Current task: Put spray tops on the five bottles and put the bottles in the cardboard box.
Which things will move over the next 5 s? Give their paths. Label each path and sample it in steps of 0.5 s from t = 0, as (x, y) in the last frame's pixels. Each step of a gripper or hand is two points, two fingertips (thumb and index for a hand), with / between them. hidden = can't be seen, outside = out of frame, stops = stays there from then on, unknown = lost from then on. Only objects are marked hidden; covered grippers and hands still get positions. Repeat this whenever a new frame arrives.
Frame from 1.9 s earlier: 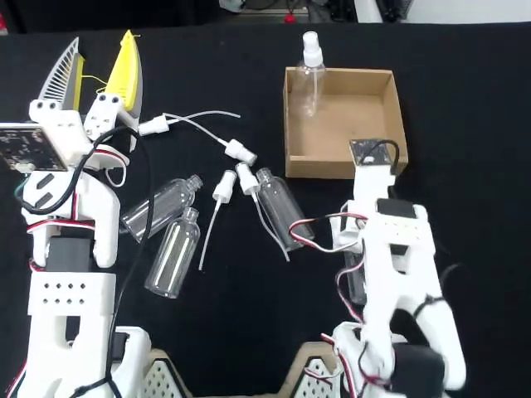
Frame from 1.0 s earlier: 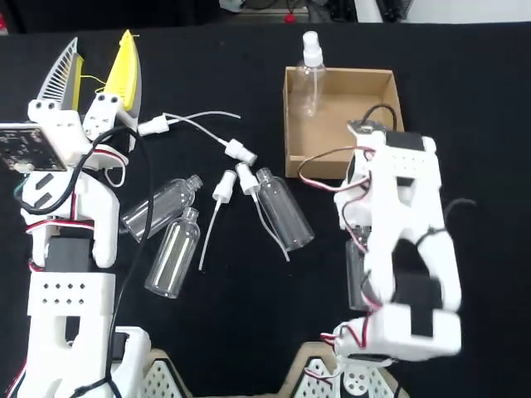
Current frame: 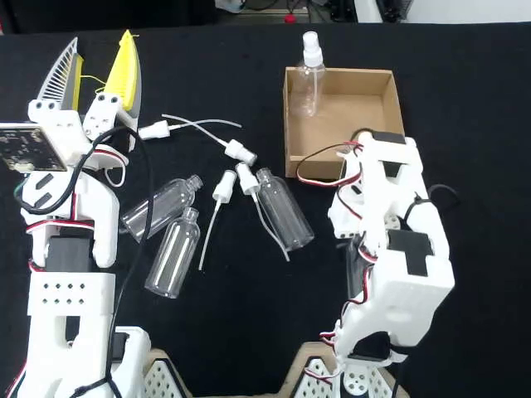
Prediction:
clear plastic bottle: (361, 267) (358, 260) (352, 209) (335, 183) (314, 189) (326, 194) (358, 211) (348, 205) (318, 192) (313, 196) (313, 196)
left gripper: (78, 37)/(128, 31) (78, 37)/(128, 31) (78, 37)/(128, 31) (82, 36)/(131, 29) (102, 35)/(148, 29) (121, 76)/(162, 73) (145, 133)/(181, 134) (134, 137)/(169, 137) (111, 127)/(144, 114) (124, 141)/(147, 116) (133, 146)/(151, 118)
right gripper: (344, 247)/(373, 250) (343, 237)/(373, 240) (332, 203)/(371, 199) (311, 184)/(358, 172) (289, 188)/(339, 170) (302, 194)/(353, 176) (336, 208)/(382, 199) (326, 200)/(370, 192) (295, 191)/(341, 177) (291, 197)/(335, 182) (291, 197)/(335, 182)

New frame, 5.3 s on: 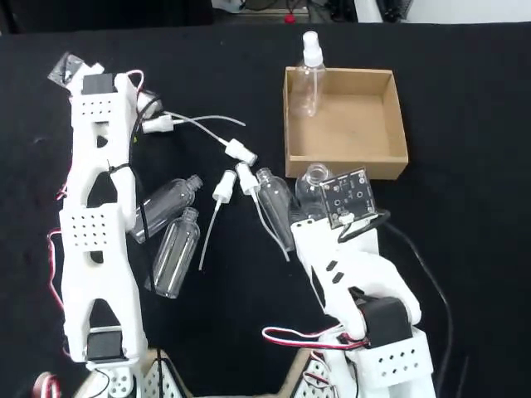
white spray top with tube: (181, 122) (181, 122) (182, 126) (183, 130) (184, 134) (185, 136) (186, 137) (184, 138) (173, 140) (133, 145) (123, 146)
left gripper: (133, 141)/(151, 114) (140, 148)/(153, 119) (141, 143)/(156, 114) (136, 130)/(159, 101) (141, 130)/(167, 101) (150, 153)/(168, 125) (141, 149)/(159, 120) (137, 141)/(162, 120) (128, 136)/(159, 125) (86, 142)/(115, 127) (60, 143)/(85, 120)

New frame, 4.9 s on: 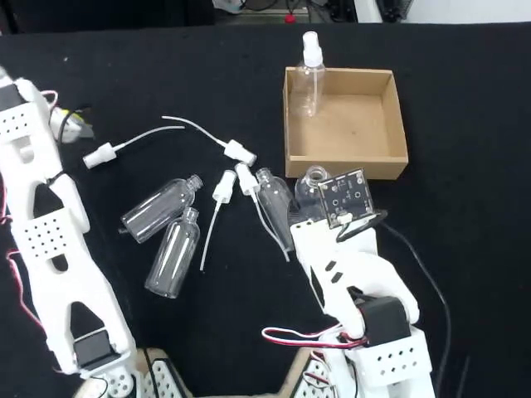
left gripper: (56, 141)/(82, 119) (74, 152)/(95, 126) (92, 164)/(108, 134) (101, 171)/(111, 145) (105, 174)/(111, 152) outside outside (0, 269)/(12, 249) (21, 278)/(39, 260) (23, 269)/(39, 253) (21, 275)/(37, 260)

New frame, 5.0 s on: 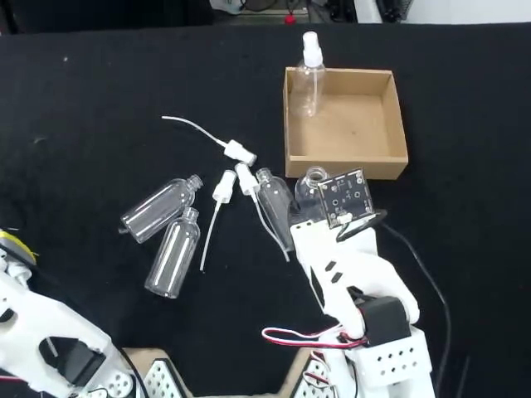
clear plastic bottle: (312, 197) (312, 197) (312, 197) (312, 198) (312, 199) (312, 197) (308, 195) (298, 195) (290, 197) (282, 205) (275, 213)
white spray top with tube: hidden hidden hidden hidden (56, 195) (129, 142) (186, 98) (208, 108) (240, 136) (246, 134) (260, 131)
left gripper: (21, 275)/(37, 260) (19, 266)/(35, 252) (17, 257)/(33, 245) (30, 219)/(48, 210) (44, 182)/(63, 176) (120, 119)/(142, 116) (173, 73)/(201, 71) (189, 85)/(229, 87) (221, 111)/(267, 120) (227, 107)/(273, 117) (247, 105)/(287, 116)
right gripper: (290, 200)/(334, 184) (290, 200)/(334, 184) (290, 200)/(334, 184) (290, 201)/(334, 184) (290, 201)/(334, 185) (290, 199)/(334, 184) (285, 197)/(330, 184) (275, 198)/(321, 184) (267, 202)/(313, 187) (257, 212)/(303, 194) (249, 222)/(295, 198)

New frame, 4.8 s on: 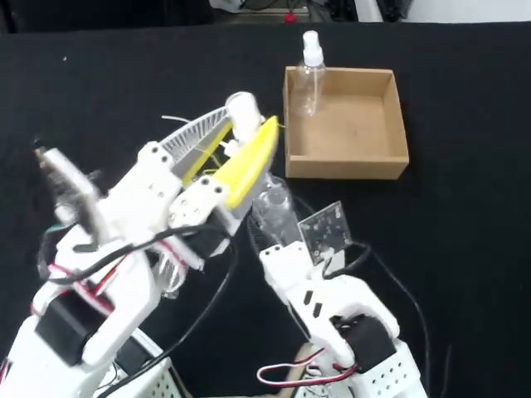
clear plastic bottle: (275, 212) (275, 213) (288, 213) (300, 213) (317, 198) (343, 159) (368, 120) (371, 107) (374, 94) (376, 84) (376, 80)
white spray top with tube: (248, 133) (277, 129) (293, 150) (308, 170) (328, 166) (353, 126) (378, 85) (380, 73) (382, 61) (383, 52) (383, 49)
left gripper: (231, 106)/(276, 116) (270, 103)/(304, 116) (217, 95)/(259, 103) (163, 87)/(214, 89) (121, 100)/(176, 96) (98, 143)/(146, 132) (75, 187)/(117, 168) (76, 184)/(119, 167) (78, 182)/(120, 165) stops
right gripper: (249, 222)/(295, 198) (250, 222)/(295, 198) (264, 217)/(310, 197) (278, 212)/(326, 195) (296, 193)/(344, 180) (322, 152)/(367, 146) (347, 111)/(389, 112) (351, 99)/(391, 100) (356, 88)/(394, 89) (358, 79)/(395, 81) (358, 75)/(395, 77)
hand on the right: outside outside outside outside outside outside outside outside outside (416, 380)/(463, 336) (417, 369)/(461, 324)

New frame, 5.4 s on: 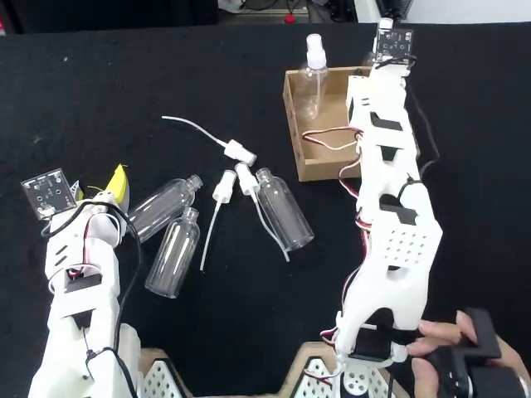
clear plastic bottle: (376, 76) (380, 83) stops
white spray top with tube: (382, 46) (390, 52) (390, 52) stops
right gripper: (358, 71)/(395, 74) (355, 80)/(411, 85) (357, 83)/(418, 88) (360, 86)/(423, 89) (364, 94)/(427, 96) (393, 110)/(452, 117) (418, 121)/(475, 135) (414, 121)/(472, 136) (409, 124)/(467, 138) (402, 128)/(459, 140) (395, 132)/(451, 142)
hand on the right: (417, 361)/(460, 313) (415, 369)/(471, 314) (424, 385)/(488, 324) (460, 396)/(483, 345) outside outside outside outside outside outside outside

